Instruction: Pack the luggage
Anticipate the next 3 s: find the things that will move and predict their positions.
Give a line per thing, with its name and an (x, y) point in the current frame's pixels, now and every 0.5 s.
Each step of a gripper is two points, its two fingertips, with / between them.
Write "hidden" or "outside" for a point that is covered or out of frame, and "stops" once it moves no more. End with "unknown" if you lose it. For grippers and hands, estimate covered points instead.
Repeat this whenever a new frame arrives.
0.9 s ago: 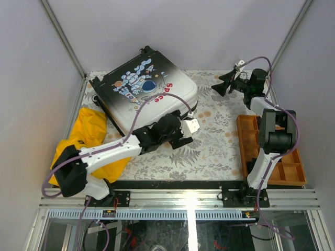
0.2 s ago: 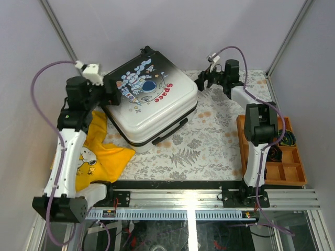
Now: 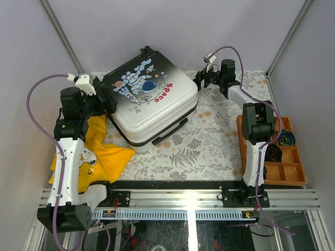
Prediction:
space-print hard-shell suitcase: (147, 99) (146, 100) (156, 98) (169, 101) (173, 101) (175, 102) (175, 102)
robot's left gripper: (98, 103)/(117, 101) (107, 109)/(120, 103) (118, 91)/(131, 88) (135, 88)/(148, 86) (135, 89)/(150, 88) (107, 88)/(122, 86) (89, 114)/(106, 112)
robot's right gripper: (188, 84)/(195, 77) (189, 92)/(196, 82) (197, 106)/(205, 96) (210, 101)/(220, 94) (214, 92)/(226, 87) (230, 76)/(244, 73) (238, 103)/(252, 103)

